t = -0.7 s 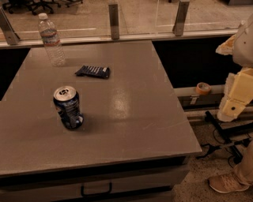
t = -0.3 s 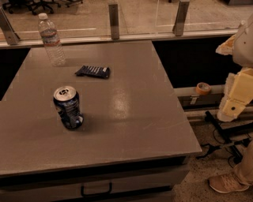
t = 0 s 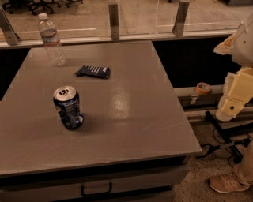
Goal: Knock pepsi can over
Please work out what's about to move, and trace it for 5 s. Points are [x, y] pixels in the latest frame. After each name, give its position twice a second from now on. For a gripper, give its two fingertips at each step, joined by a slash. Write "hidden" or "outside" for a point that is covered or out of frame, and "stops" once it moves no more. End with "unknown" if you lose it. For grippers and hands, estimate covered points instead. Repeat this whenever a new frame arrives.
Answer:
blue Pepsi can: [69, 108] [69, 108] [69, 108] [69, 108] [69, 108] [69, 108] [69, 108] [67, 105] [64, 101] [64, 100] [63, 103]
robot gripper with yellow fingers: [221, 118]/[215, 50] [177, 135]/[164, 73] [148, 144]/[132, 85] [131, 147]/[117, 90] [124, 148]/[113, 90] [106, 142]/[98, 87] [87, 135]/[83, 83] [68, 123]/[67, 88] [61, 116]/[63, 90] [63, 115]/[63, 91] [66, 120]/[63, 95]

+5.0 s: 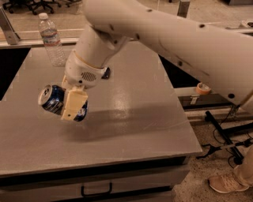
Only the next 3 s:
blue Pepsi can: [63, 103] [67, 110] [73, 112] [81, 111] [86, 110] [88, 110] [89, 111]
robot gripper with yellow fingers: [66, 120]/[63, 95] [71, 127]/[69, 101] [77, 128]/[75, 103] [85, 127]/[81, 102] [92, 127]/[86, 98] [103, 129]/[96, 93] [124, 131]/[119, 93]

